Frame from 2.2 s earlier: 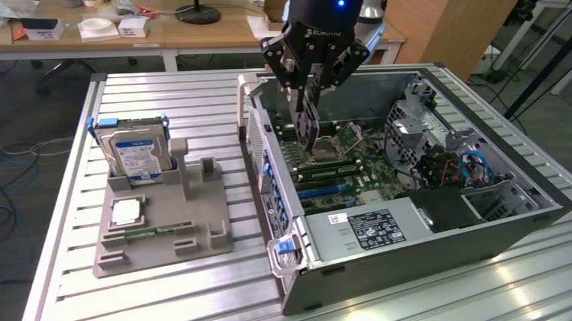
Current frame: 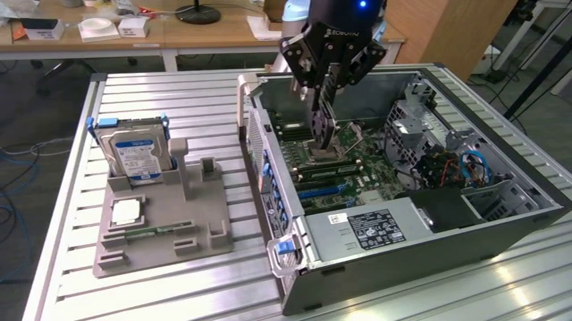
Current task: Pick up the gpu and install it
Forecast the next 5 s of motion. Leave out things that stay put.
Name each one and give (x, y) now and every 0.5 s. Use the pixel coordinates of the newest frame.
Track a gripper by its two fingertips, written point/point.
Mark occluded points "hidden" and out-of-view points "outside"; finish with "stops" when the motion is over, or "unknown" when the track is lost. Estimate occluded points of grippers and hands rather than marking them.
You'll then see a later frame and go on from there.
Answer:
graphics card: (319, 110) (323, 109) (327, 109) (331, 107) (336, 107) (341, 106) (347, 105) (352, 104) (355, 104) (359, 103) (362, 103)
gripper: (323, 108)/(312, 108) (327, 107)/(316, 108) (331, 107)/(320, 107) (334, 107)/(324, 107) (339, 106)/(329, 107) (346, 105)/(336, 106) (352, 105)/(342, 106) (357, 105)/(348, 105) (362, 104)/(353, 105) (366, 104)/(357, 105) (370, 104)/(361, 104)

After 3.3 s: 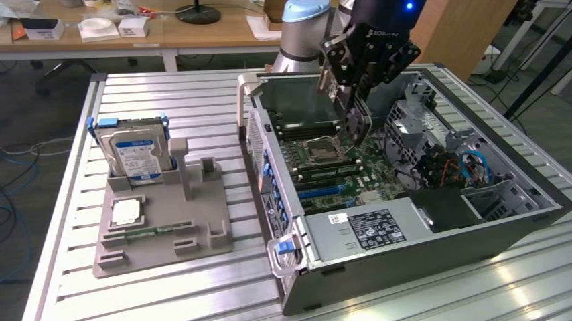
graphics card: (350, 104) (354, 104) (357, 103) (361, 103) (364, 103) stops
gripper: (355, 105)/(345, 105) (360, 104)/(350, 105) (365, 104)/(355, 105) (369, 104)/(359, 104) (373, 103)/(363, 104) stops

